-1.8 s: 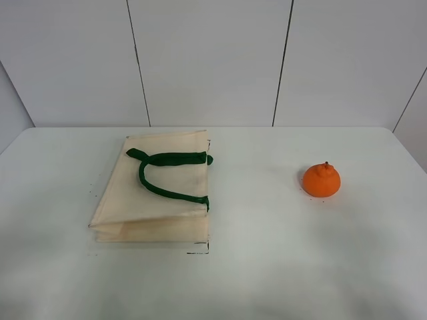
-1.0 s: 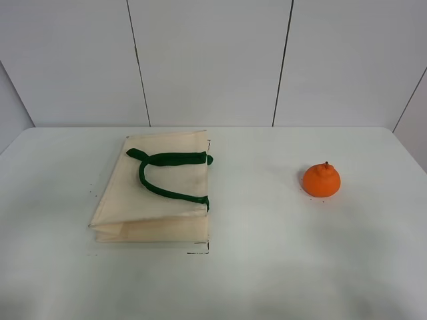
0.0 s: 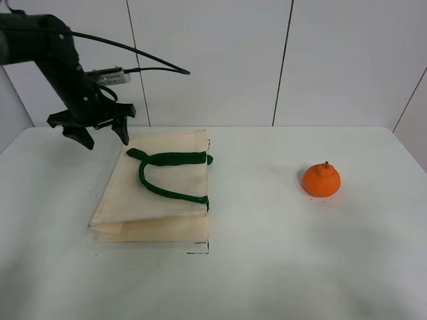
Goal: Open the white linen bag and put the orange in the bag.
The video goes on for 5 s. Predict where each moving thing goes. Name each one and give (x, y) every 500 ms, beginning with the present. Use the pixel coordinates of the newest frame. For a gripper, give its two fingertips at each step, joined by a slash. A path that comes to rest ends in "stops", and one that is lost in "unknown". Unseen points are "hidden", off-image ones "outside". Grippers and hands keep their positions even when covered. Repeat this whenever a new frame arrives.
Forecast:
white linen bag with green handles: (156, 189) (156, 189) (156, 189) (156, 189) (156, 189) (157, 184) (157, 180) stops
orange: (322, 180) (322, 180) (322, 180) (322, 180) (322, 180) (322, 180) (322, 180) (322, 180) (322, 180) (322, 180) (314, 150)
left gripper: (91, 149)/(127, 145) (122, 174)/(154, 170) (131, 181)/(160, 178) (133, 185)/(159, 182) (141, 175)/(146, 175) (133, 129)/(139, 129) (125, 83)/(131, 82) (121, 64)/(128, 63) (121, 64)/(129, 63) (121, 64)/(129, 63) (119, 60)/(127, 59)
right gripper: outside outside outside outside outside outside outside (327, 159)/(371, 155) (315, 169)/(357, 165) (304, 184)/(342, 179) (301, 156)/(330, 150)

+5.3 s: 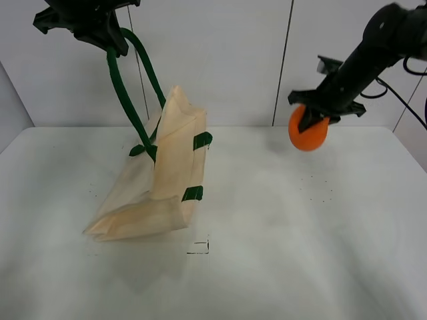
orange: (308, 127) (216, 111) (173, 155) (163, 170) (153, 186) (151, 189) stops
right gripper: (300, 132)/(322, 125) (208, 115)/(230, 110) (165, 159)/(187, 151) (195, 151)/(223, 144) (224, 144)/(260, 136) (263, 144)/(305, 139) (305, 148)/(353, 145) (338, 150)/(391, 149) outside outside outside

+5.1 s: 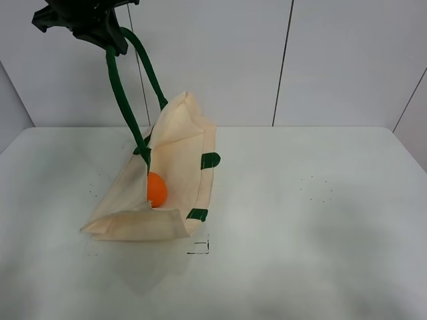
white linen bag with green handles: (160, 179) (160, 189) (160, 194) stops
left gripper: (117, 56)/(125, 55) (146, 115)/(152, 115) (145, 140)/(165, 138) (126, 145)/(159, 145) (82, 144)/(117, 143) (46, 172)/(79, 169) (16, 212)/(46, 209) (0, 235)/(28, 231) outside outside outside

